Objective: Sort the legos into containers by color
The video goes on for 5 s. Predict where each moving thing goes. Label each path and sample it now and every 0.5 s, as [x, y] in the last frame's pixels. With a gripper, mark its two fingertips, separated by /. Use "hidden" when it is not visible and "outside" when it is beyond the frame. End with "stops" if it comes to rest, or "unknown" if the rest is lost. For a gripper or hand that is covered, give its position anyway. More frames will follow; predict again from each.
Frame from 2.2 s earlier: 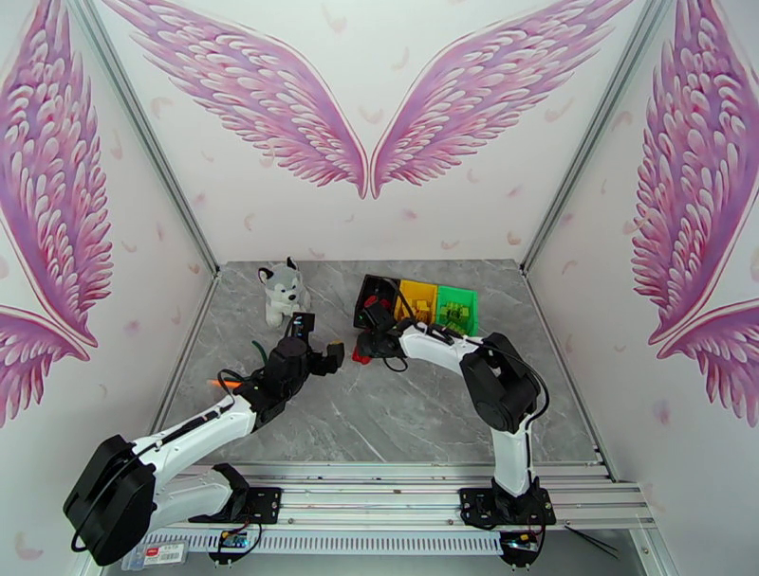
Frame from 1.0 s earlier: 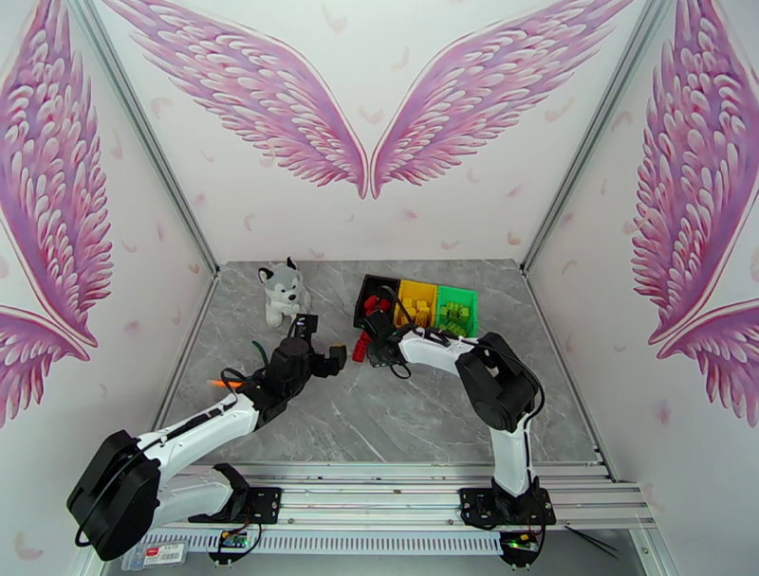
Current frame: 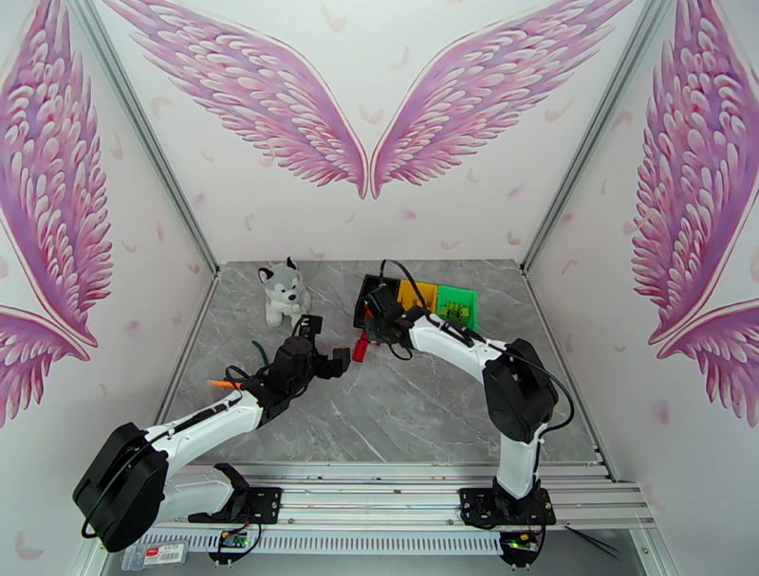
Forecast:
long red lego brick: [359, 350] [359, 350] [359, 350] [359, 350] [359, 350] hidden hidden [367, 322] [381, 298] stops
left gripper: [327, 345]/[345, 350] [327, 345]/[346, 351] [333, 345]/[352, 351] [344, 347]/[362, 352] [351, 349]/[369, 355] [353, 352]/[369, 358] [357, 344]/[366, 348] [361, 326]/[371, 330] [373, 303]/[384, 308] [368, 309]/[388, 315] [361, 332]/[379, 338]
right gripper: [374, 343]/[370, 334] [370, 312]/[369, 302] [380, 314]/[378, 303] [385, 337]/[385, 322] [389, 352]/[390, 335] [393, 352]/[396, 335] [397, 352]/[402, 335] stops

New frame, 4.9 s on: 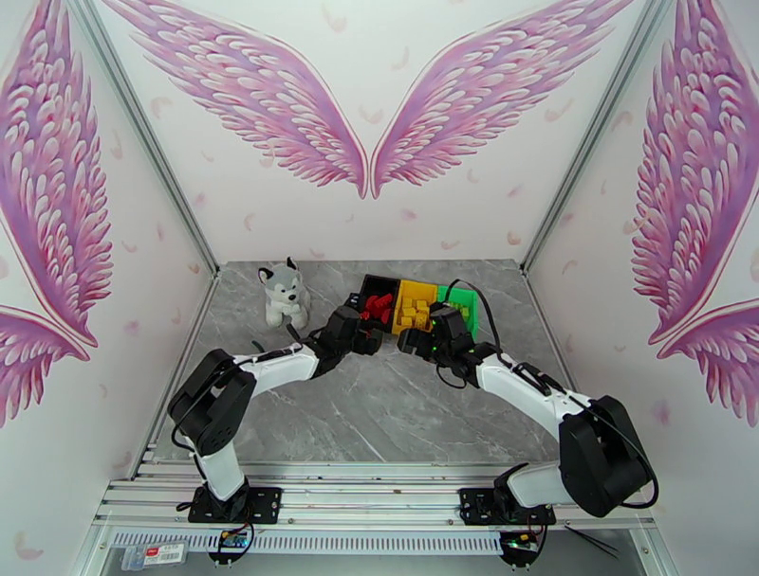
wide red lego brick: [371, 337] [371, 337] [372, 339] [372, 341] [372, 337] [378, 299] hidden [379, 303] stops
left gripper: [361, 331]/[378, 337] [363, 340]/[382, 347] [363, 341]/[381, 347] [363, 341]/[381, 347] [364, 335]/[382, 341] [369, 300]/[387, 305] [372, 298]/[391, 302] [338, 277]/[371, 278] [257, 296]/[317, 300] [218, 329]/[270, 319] [213, 345]/[260, 333]
right gripper: [401, 348]/[407, 332] [401, 348]/[407, 332] [401, 348]/[407, 332] [401, 348]/[407, 332] [401, 348]/[407, 332] [401, 348]/[407, 332] [402, 348]/[408, 332] [406, 350]/[412, 333] [449, 331]/[485, 340] [478, 334]/[529, 352] [458, 338]/[509, 346]

